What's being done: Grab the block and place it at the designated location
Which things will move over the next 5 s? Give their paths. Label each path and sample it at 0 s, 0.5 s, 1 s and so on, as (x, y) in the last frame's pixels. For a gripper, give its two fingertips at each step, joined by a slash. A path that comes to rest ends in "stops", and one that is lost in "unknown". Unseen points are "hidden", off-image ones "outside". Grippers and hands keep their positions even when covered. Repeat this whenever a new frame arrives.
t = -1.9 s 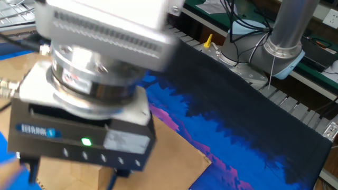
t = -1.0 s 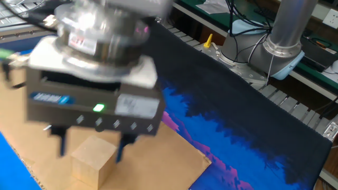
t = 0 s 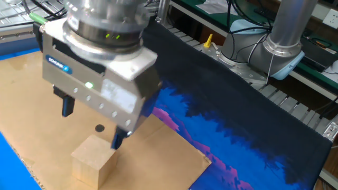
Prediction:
gripper: (66, 116)/(114, 149) (60, 139)/(106, 174) (60, 153)/(113, 177) (56, 153)/(110, 177) (54, 155)/(107, 178) (53, 156)/(105, 179) (53, 155)/(104, 178) (56, 152)/(105, 174) (62, 152)/(105, 173) (68, 152)/(103, 170) (70, 149)/(106, 166)

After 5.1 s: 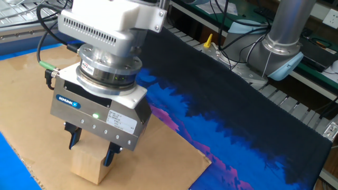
wooden block: (93, 157) (95, 154) (97, 149) (98, 140) (95, 133) (98, 130) (100, 126) (99, 121) stops
gripper: (71, 149)/(106, 166) (73, 145)/(108, 162) (75, 140)/(110, 157) (78, 132)/(112, 147) (76, 124)/(108, 140) (79, 121)/(111, 137) (82, 116)/(113, 133) (82, 110)/(112, 128) stops

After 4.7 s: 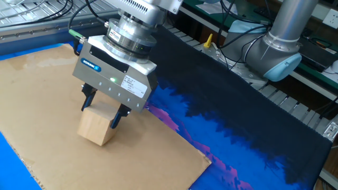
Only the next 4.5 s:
gripper: (83, 111)/(113, 128) (82, 112)/(112, 130) (81, 114)/(112, 131) (81, 114)/(113, 131) (78, 112)/(117, 133) (74, 107)/(125, 133) (77, 106)/(125, 128) (79, 101)/(124, 122) (90, 97)/(130, 119) (89, 100)/(127, 125)

